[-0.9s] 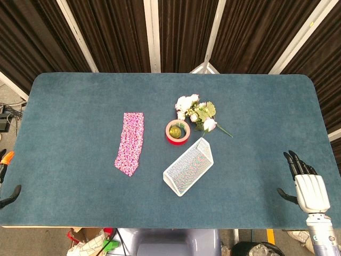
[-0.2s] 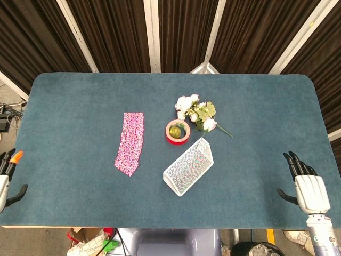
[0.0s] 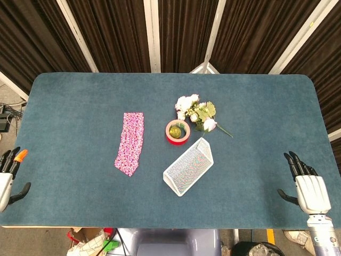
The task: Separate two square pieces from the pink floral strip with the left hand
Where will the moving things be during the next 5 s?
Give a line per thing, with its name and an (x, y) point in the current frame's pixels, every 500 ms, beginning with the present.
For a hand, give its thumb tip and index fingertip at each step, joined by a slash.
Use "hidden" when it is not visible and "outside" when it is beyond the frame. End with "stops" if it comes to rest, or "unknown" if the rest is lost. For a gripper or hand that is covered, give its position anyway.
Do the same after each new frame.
pink floral square piece: (127, 165) (127, 165) (127, 165) (127, 165) (127, 165) (128, 166) (125, 169) (117, 175) (109, 186) (106, 191) (106, 192)
left robot hand: (29, 183)/(27, 150) (49, 178)/(52, 146) (74, 170)/(85, 146) (93, 173)/(106, 155) (108, 177)/(120, 161) (117, 180)/(128, 165) (114, 184)/(126, 169) (106, 190)/(118, 174) (97, 201)/(109, 186) (95, 199)/(108, 183) (101, 179)/(114, 162)

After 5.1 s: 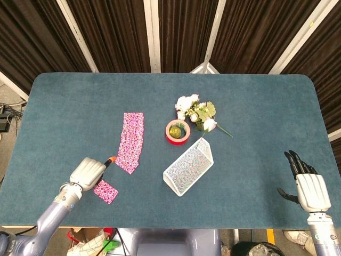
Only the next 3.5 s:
pink floral square piece: (127, 163) (127, 163) (127, 162) (121, 161) (107, 160) (96, 160) stops
left robot hand: (102, 174)/(116, 157) (111, 175)/(123, 159) (113, 176)/(124, 161) (108, 176)/(119, 160) (94, 174)/(103, 159) (78, 172)/(88, 155) (67, 172)/(75, 148) (59, 176)/(64, 143)

